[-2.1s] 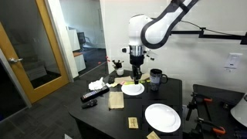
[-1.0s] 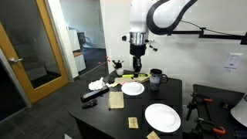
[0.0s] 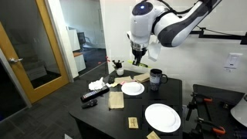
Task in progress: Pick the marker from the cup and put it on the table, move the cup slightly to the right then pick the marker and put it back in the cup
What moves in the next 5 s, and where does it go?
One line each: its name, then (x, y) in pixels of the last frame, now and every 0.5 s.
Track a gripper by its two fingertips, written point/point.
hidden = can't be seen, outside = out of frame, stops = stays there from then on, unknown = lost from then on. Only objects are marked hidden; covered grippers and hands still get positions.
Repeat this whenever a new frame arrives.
gripper: (138, 64)/(137, 65) (139, 59)/(138, 61) (142, 54)/(140, 55) (147, 50)/(145, 51) (147, 50)/(145, 51) (147, 46)/(145, 47) (151, 50)/(149, 50) (157, 54)/(155, 54) (161, 54)/(158, 54) stops

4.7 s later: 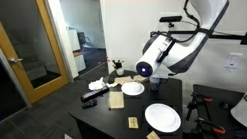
gripper: (160, 55)/(158, 55) (158, 54)/(156, 54) (156, 55)/(154, 55) (157, 56)/(155, 56) (158, 58)/(157, 58) (159, 60)/(157, 60) (159, 62)/(157, 62) (158, 65)/(156, 65) (157, 68)/(155, 68) (160, 68)/(152, 69) (160, 68)/(148, 68)

